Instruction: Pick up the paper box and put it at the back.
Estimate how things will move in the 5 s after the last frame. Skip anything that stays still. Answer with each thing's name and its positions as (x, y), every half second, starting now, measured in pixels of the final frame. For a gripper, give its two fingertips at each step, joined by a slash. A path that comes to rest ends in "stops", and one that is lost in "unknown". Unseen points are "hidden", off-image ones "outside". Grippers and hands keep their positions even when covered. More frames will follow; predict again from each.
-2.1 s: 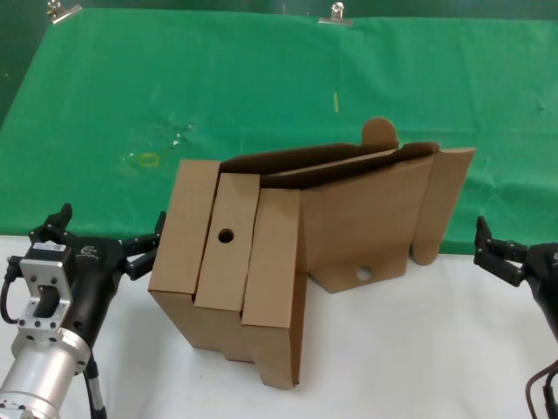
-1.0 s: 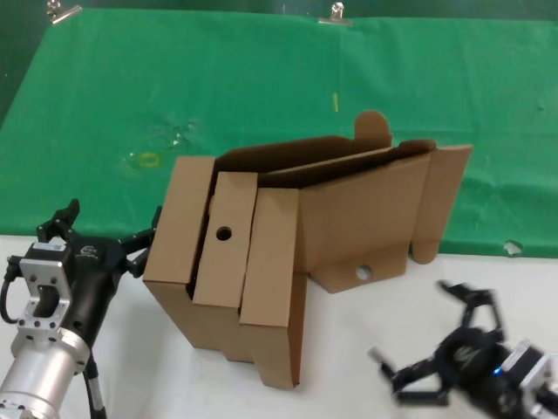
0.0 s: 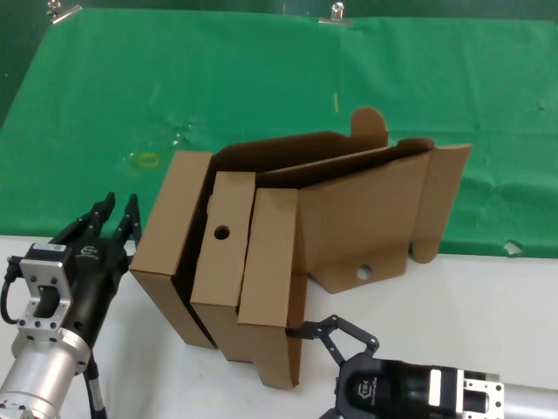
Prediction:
brown cardboard box with hole in lid flap: (330, 250) (330, 251) (330, 252) (354, 250) (464, 213) (556, 163) (549, 143) (522, 149) (518, 150) (524, 155) (523, 162)
robot's left gripper: (45, 218)/(74, 217) (56, 217)/(65, 217) stops
robot's right gripper: outside/(251, 336) (231, 410)/(240, 350) (224, 388)/(229, 360) (238, 372)/(240, 364) (351, 367)/(353, 359) (475, 239)/(478, 233) (477, 231)/(478, 226) (469, 244)/(470, 239) (463, 237)/(465, 233) (491, 232)/(493, 227) (480, 245)/(482, 240)

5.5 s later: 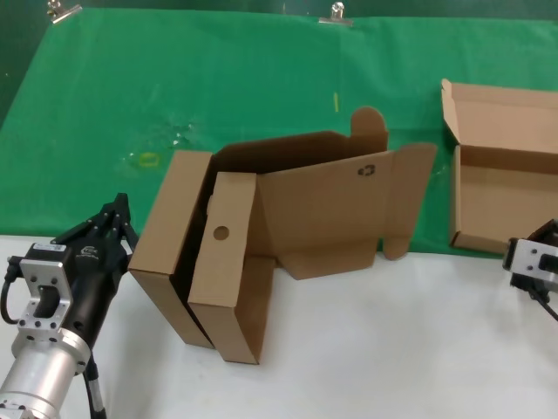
brown cardboard box with rounded tab: (237, 218) (237, 218) (237, 218) (237, 218) (241, 221) (247, 226) (250, 229) stops
robot's left gripper: (57, 217)/(63, 216) (57, 217)/(63, 216) (56, 216)/(64, 216) (49, 215)/(70, 214) (32, 216)/(84, 214) (12, 220)/(98, 218) (5, 221)/(103, 219) stops
robot's right gripper: (465, 242)/(466, 236) (469, 243)/(475, 220) (441, 234)/(466, 181) (417, 234)/(468, 161) (406, 219)/(476, 151) (407, 204)/(489, 151) (418, 197)/(506, 165) (428, 200)/(516, 182) stops

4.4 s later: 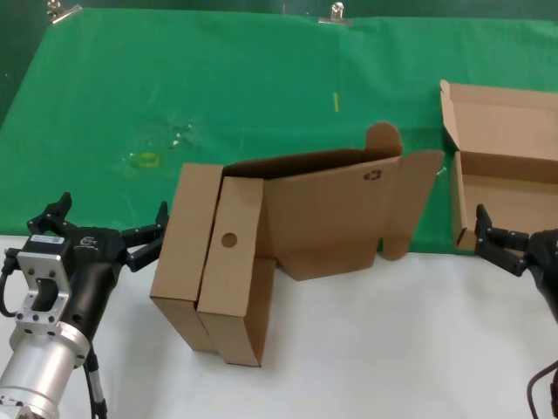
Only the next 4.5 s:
brown cardboard box with hole in lid flap: (521, 172) (521, 172) (521, 172) (521, 172) (513, 170) (502, 167) (488, 164) (482, 163) stops
brown cardboard box with recycling logo: (297, 244) (297, 244) (297, 244) (297, 244) (289, 244) (278, 245) (266, 245) (261, 246) stops
brown cardboard box with rounded tab: (250, 230) (250, 230) (250, 230) (250, 230) (241, 231) (230, 232) (218, 234) (212, 235) stops

